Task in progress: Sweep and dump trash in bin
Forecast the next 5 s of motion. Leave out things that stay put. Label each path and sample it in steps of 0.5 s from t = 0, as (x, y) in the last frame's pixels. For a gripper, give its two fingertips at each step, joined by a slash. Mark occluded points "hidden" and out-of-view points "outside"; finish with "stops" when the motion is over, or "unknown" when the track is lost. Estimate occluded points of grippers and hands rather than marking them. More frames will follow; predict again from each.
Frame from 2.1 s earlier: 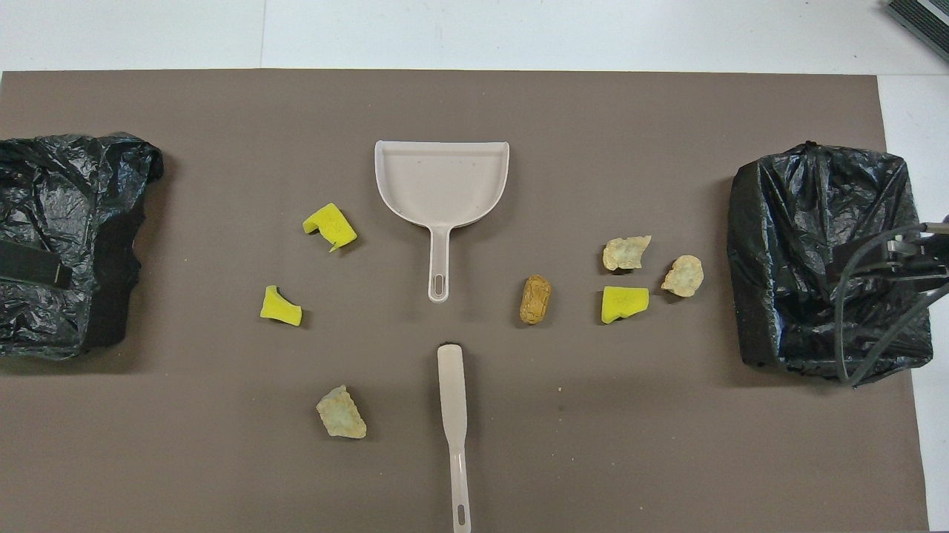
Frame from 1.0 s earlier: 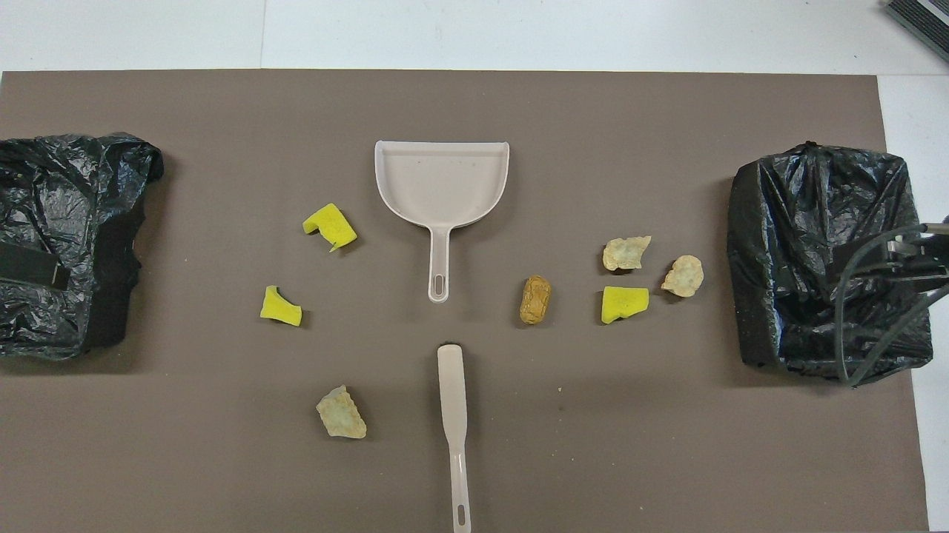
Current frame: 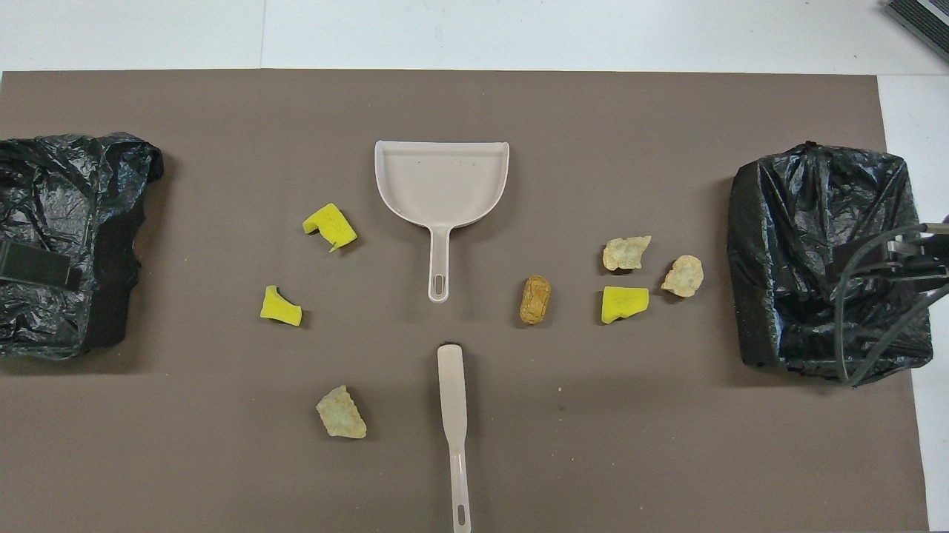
robot's left gripper: (73, 278)/outside (101, 284)/(11, 274) (142, 298)/(53, 288) (261, 327)/(178, 321) (356, 353)/(280, 353) (400, 388)/(327, 390) (431, 425)/(364, 425) (460, 465)/(399, 460) (485, 475)/(427, 473) (482, 475)/(424, 473) (476, 477)/(429, 477)
robot's right gripper: (916, 280)/(833, 272) (916, 280)/(833, 272) (916, 280)/(833, 272) (916, 280)/(833, 272) (916, 280)/(833, 272) (916, 280)/(833, 272) (916, 280)/(833, 272) (916, 281)/(833, 274) (882, 305)/(804, 299) (862, 289)/(787, 283) (778, 298)/(704, 302)

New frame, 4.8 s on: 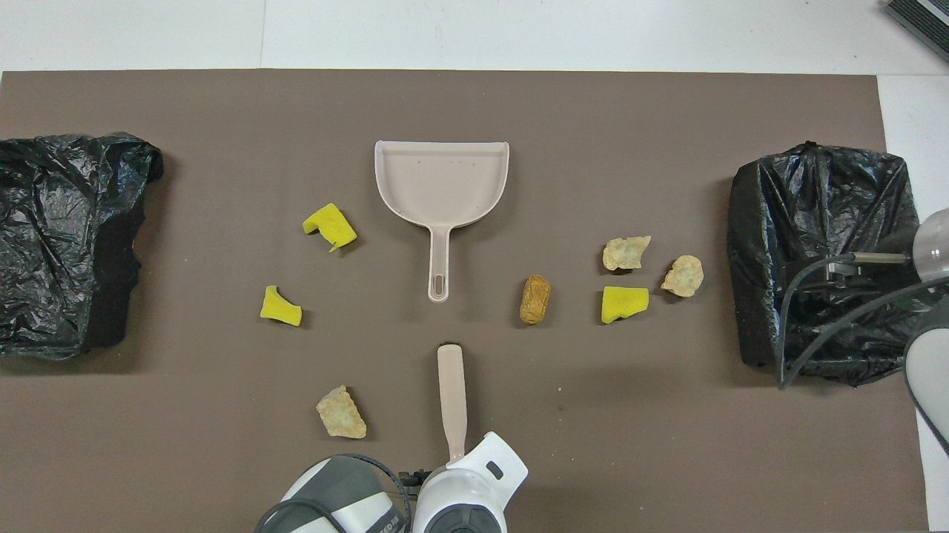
beige dustpan: (440, 200) (440, 200) (440, 200) (440, 200) (440, 200) (440, 200) (435, 198) (430, 197) (434, 219) (456, 269) (465, 301)
beige hand brush: (454, 437) (454, 437) (447, 438) (388, 444) (343, 454) (332, 475) (342, 476) (351, 468) (325, 419) (300, 355) (294, 335)
tan bread chunk: (341, 413) (341, 413) (341, 413) (341, 413) (341, 413) hidden hidden hidden hidden (344, 336) (345, 335)
robot's left gripper: (481, 476)/(424, 475) (468, 479)/(440, 480) (452, 480)/(436, 481) (404, 478)/(388, 481) (353, 500)/(337, 510) (369, 499)/(357, 514) (394, 475)/(387, 492) (390, 441)/(386, 458) (357, 389)/(356, 405) (342, 340)/(340, 356) (346, 343)/(339, 358)
robot's right gripper: (827, 290)/(752, 289) (712, 307)/(641, 312) (616, 300)/(549, 301) (563, 287)/(498, 284) (508, 258)/(447, 256) (462, 259)/(415, 263) (449, 258)/(426, 261) (457, 263)/(440, 270) (501, 271)/(487, 285) (530, 285)/(523, 304) (539, 292)/(539, 312)

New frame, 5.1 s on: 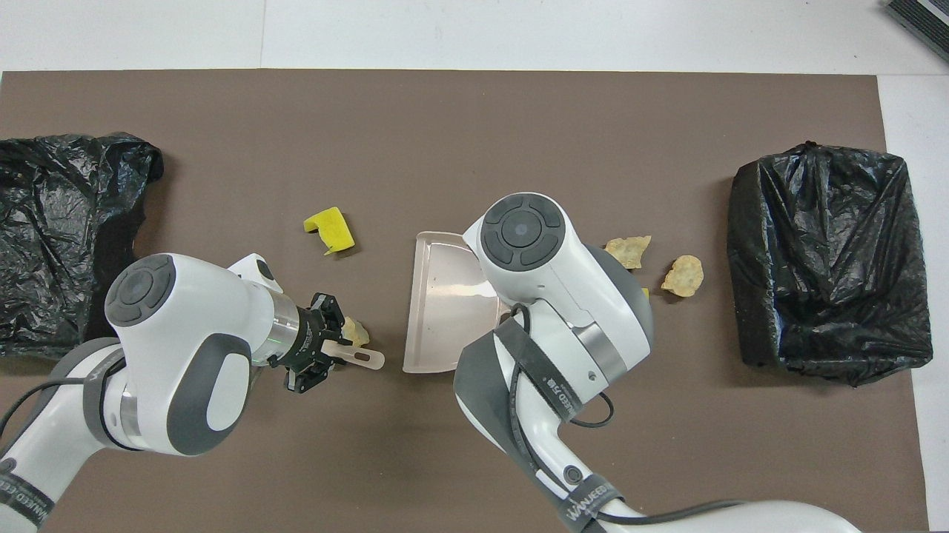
beige hand brush: (294, 335) (303, 335) (302, 355) (298, 369) (315, 374) (368, 374) (395, 364) (381, 351) (318, 296) (281, 258) (277, 257)
small yellow sponge scrap: hidden (302, 295) (317, 294) (320, 301) (337, 304) (388, 295) (423, 285) stops
tan bread chunk: (346, 335) (351, 336) (351, 343) (351, 345) (361, 344) (405, 335) (436, 324) stops
robot's left gripper: (346, 346)/(339, 360) (342, 363)/(329, 373) (318, 385)/(303, 391) (312, 403)/(297, 408) (361, 406)/(346, 410) (414, 406)/(398, 408) (411, 398)/(396, 401) (356, 359)/(339, 361) (298, 307)/(282, 308) (270, 279)/(254, 279) (268, 295)/(253, 293)

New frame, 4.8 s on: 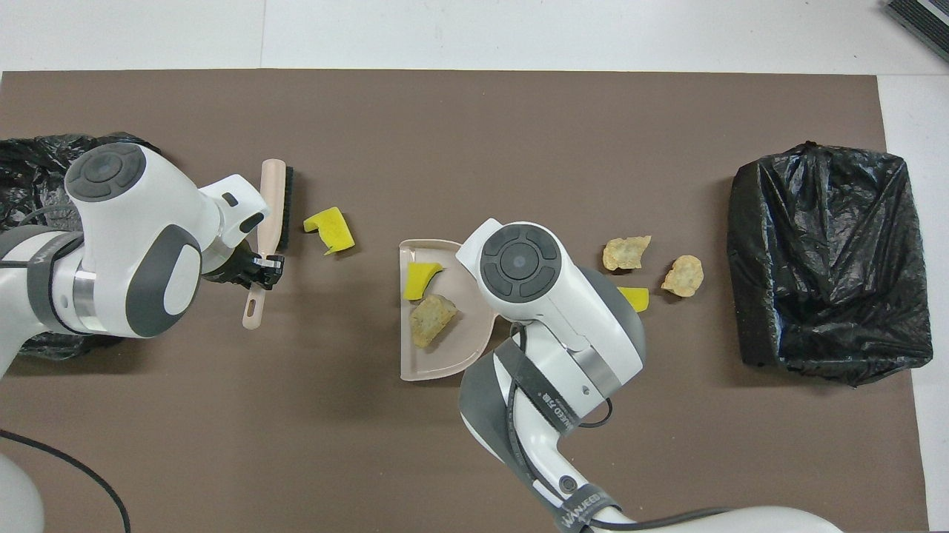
beige dustpan: (457, 308) (457, 308) (457, 308) (457, 308) (457, 308) (457, 308) (457, 308) (457, 308) (459, 305) (468, 290) (489, 270)
beige hand brush: (267, 243) (289, 273) (315, 305) (355, 339) (381, 356) (395, 371) (389, 378) (373, 387) (357, 399) (351, 413) (366, 422)
larger yellow sponge scrap: (331, 230) (348, 234) (368, 240) (395, 255) (410, 257) (424, 262) (427, 264) (427, 264) (428, 261) (434, 246) (453, 224)
small yellow sponge scrap: (421, 278) (421, 278) (421, 278) (422, 279) (439, 287) (456, 293) (458, 293) (458, 293) (460, 290) (468, 276) (490, 255)
tan bread chunk: (432, 320) (432, 320) (432, 320) (432, 320) (435, 321) (445, 325) (448, 327) (448, 327) (449, 325) (457, 310) (477, 289)
robot's left gripper: (264, 286)/(250, 284) (276, 305)/(261, 303) (313, 345)/(299, 342) (363, 384)/(348, 380) (391, 401)/(376, 398) (391, 414)/(376, 410) (381, 422)/(364, 420) (372, 429)/(354, 430) (366, 445)/(348, 446) (358, 451)/(341, 453) (381, 461)/(364, 463)
robot's right gripper: (530, 291)/(531, 310) (530, 291)/(531, 311) (530, 291)/(531, 311) (531, 291)/(532, 311) (531, 291)/(532, 311) (531, 291)/(532, 311) (530, 291)/(531, 311) (530, 291)/(532, 311) (531, 291)/(532, 311) (542, 271)/(543, 291) (589, 239)/(591, 259)

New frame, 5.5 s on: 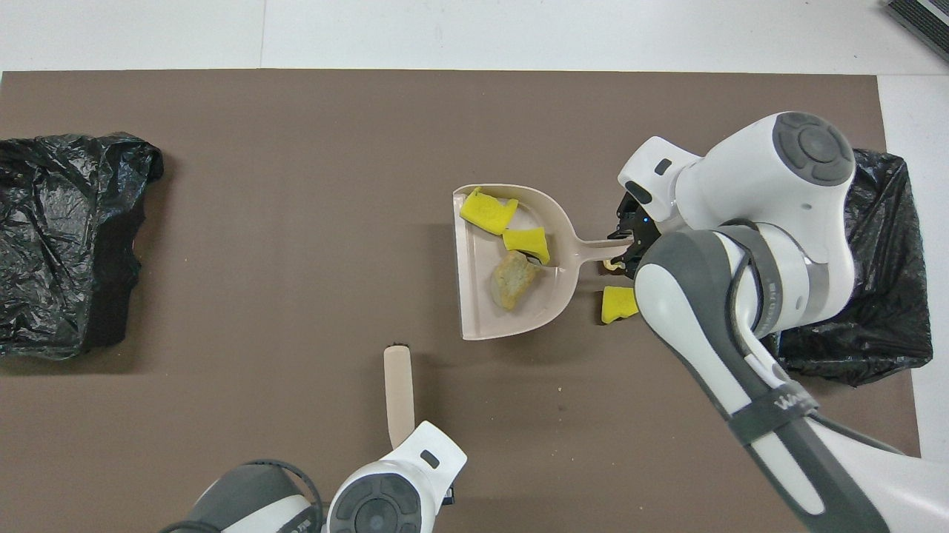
beige dustpan: (525, 259) (576, 264) (626, 264) (695, 261) (777, 256) (838, 264) (900, 272) (926, 275) (931, 273) (937, 275) (941, 280)
beige hand brush: (405, 444) (434, 469) (452, 488) stops
larger yellow sponge scrap: (488, 210) (534, 217) (583, 218) (648, 214) (730, 206) (793, 211) (856, 217) (878, 218) (875, 217) (874, 220) (868, 233)
small yellow sponge scrap: (526, 243) (575, 247) (625, 245) (690, 241) (770, 238) (832, 248) (895, 258) (902, 266) (876, 272) (854, 285) (847, 314)
tan bread chunk: (513, 278) (563, 283) (616, 283) (682, 282) (756, 277) (812, 282) (868, 288) (864, 296) (827, 305) (798, 312) (798, 312)
robot's left gripper: (420, 495)/(404, 497) outside outside outside outside (456, 499)/(418, 501) (431, 432)/(371, 432) (351, 353)/(284, 354) (264, 307)/(185, 306) (167, 293)/(77, 292) (113, 268)/(21, 263)
robot's right gripper: (630, 238)/(634, 259) (687, 234)/(692, 254) (749, 229)/(756, 249) (813, 228)/(819, 249) (903, 236)/(906, 257) outside outside outside outside outside outside

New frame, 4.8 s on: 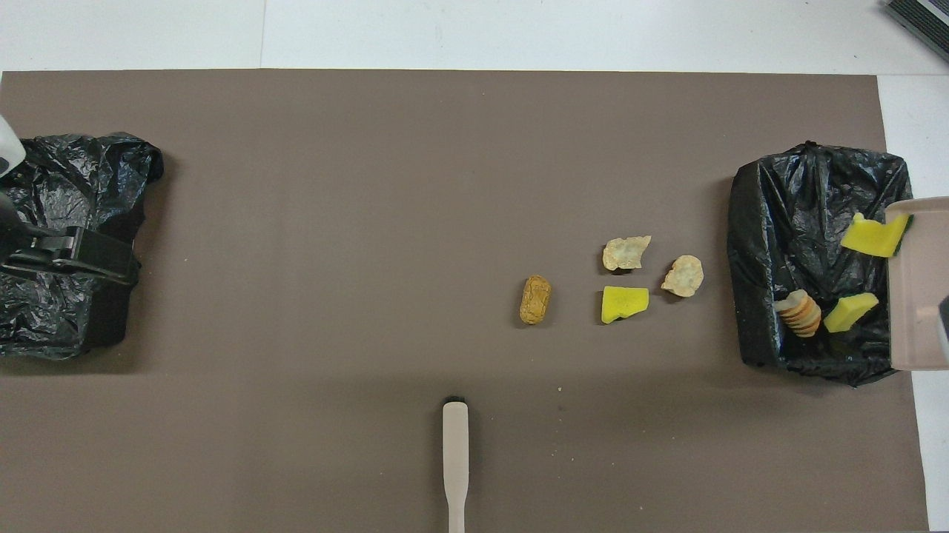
beige dustpan: (943, 284) (940, 262) (942, 250) (939, 288) (927, 297) (894, 286) (857, 254) (808, 222) (708, 197) (580, 186) (491, 195)
larger yellow sponge scrap: (875, 234) (861, 221) (865, 210) (854, 250) (837, 269) (812, 287) (819, 298) stops
robot's left gripper: (125, 270)/(33, 268) (71, 272)/outside (70, 293)/outside (67, 291)/outside (41, 287)/outside (52, 284)/outside (49, 273)/outside (52, 269)/outside (56, 270)/outside (57, 277)/outside (63, 277)/outside
robot's right gripper: outside outside outside outside outside outside outside (912, 283)/(893, 298) (771, 265)/(748, 274) (611, 259)/(589, 265) (502, 261)/(481, 265)

